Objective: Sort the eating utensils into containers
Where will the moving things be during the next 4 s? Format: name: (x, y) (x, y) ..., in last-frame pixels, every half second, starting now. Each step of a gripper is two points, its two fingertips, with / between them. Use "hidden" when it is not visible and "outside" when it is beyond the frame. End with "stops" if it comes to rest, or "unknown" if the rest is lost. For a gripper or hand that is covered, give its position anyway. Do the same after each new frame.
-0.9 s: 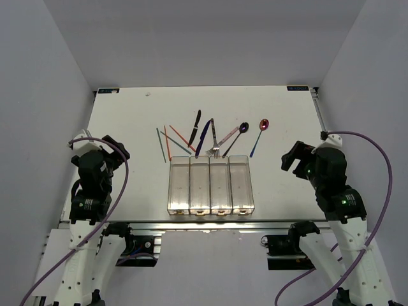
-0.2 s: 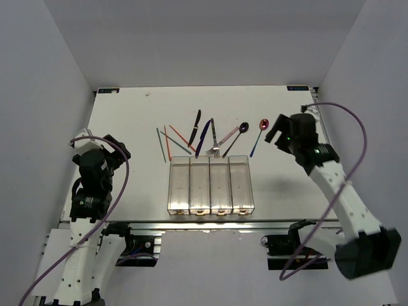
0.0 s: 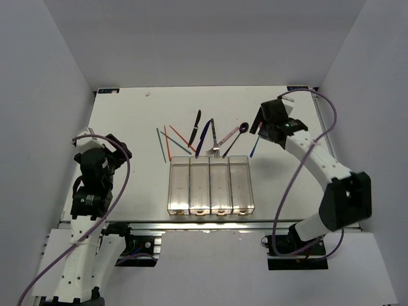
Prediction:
iridescent spoon with blue handle: (259, 136) (259, 136) (259, 136) (259, 136) (264, 132) (247, 167) (244, 177) (241, 180) (239, 182)
robot's left gripper: (104, 155)/(123, 143) (107, 154)/(127, 143) (109, 153)/(129, 143) stops
robot's right gripper: (256, 130)/(275, 137) (258, 139)/(267, 142) (257, 137)/(261, 138) (259, 137)/(259, 137) (268, 124)/(268, 124) (247, 169)/(247, 169) (244, 175)/(244, 175) (235, 174)/(246, 178) (232, 135)/(248, 141)

